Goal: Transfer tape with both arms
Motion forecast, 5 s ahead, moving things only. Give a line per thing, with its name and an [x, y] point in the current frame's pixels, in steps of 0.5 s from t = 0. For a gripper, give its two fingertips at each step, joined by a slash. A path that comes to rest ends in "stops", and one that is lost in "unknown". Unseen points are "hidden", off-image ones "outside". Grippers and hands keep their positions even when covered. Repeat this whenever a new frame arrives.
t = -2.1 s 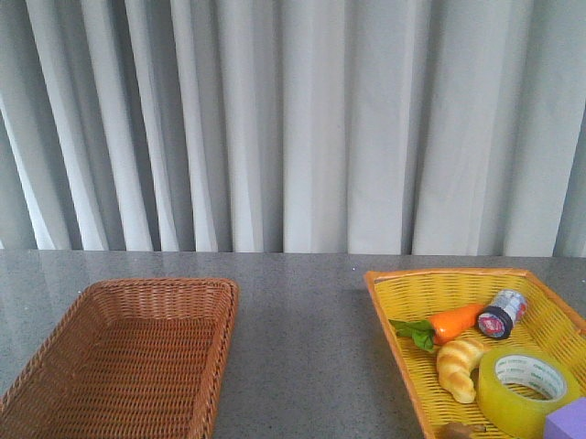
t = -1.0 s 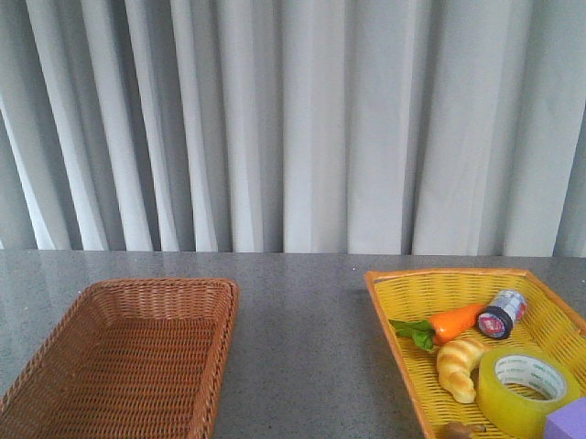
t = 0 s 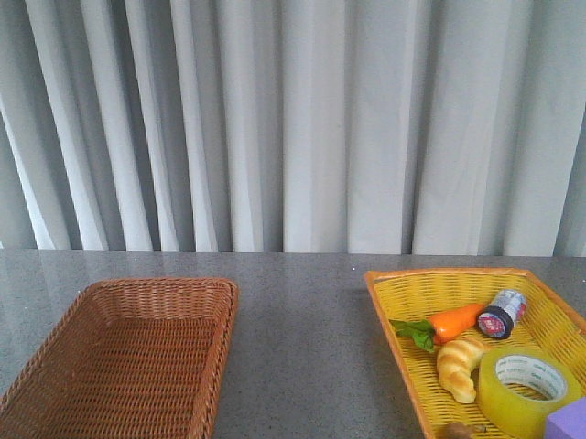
yellow tape roll: [528, 392] [528, 392] [528, 392] [528, 392] [528, 392] [528, 392] [528, 392] [528, 392] [516, 387] [458, 362] [400, 337]
robot's left gripper: outside outside outside outside outside [23, 429]/outside stops
robot's right gripper: outside outside outside outside outside outside outside [575, 371]/outside [549, 388]/[583, 388] [560, 390]/[575, 389] [548, 319]/[563, 318]

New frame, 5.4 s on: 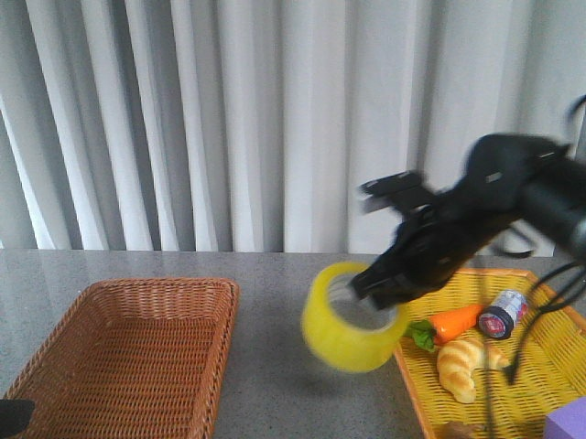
yellow tape roll: [354, 317] [304, 398] [303, 402] [303, 402] [303, 402] [303, 402] [303, 402] [304, 403] [287, 358] [175, 336] [144, 362]
robot's left gripper: [24, 432]/outside [24, 432]/outside [24, 432]/outside [27, 421]/outside [158, 364]/[198, 399] [266, 348]/[296, 377] [286, 368]/[308, 389] [290, 385]/[300, 395] [280, 333]/[290, 343] [139, 305]/[151, 311] [122, 356]/[133, 361]
robot's right gripper: [376, 302]/[388, 297] [320, 382]/[330, 374] [322, 314]/[346, 301] [413, 311]/[444, 298] outside outside stops

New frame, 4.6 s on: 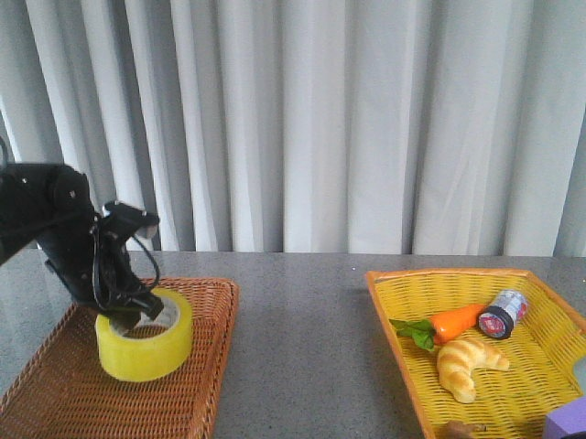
yellow tape roll: [144, 335] [144, 370] stops
robot's left gripper: [124, 319]/[136, 324] [119, 352]/[135, 359] [98, 274]/[134, 282] outside/[19, 381] outside outside outside outside outside stops

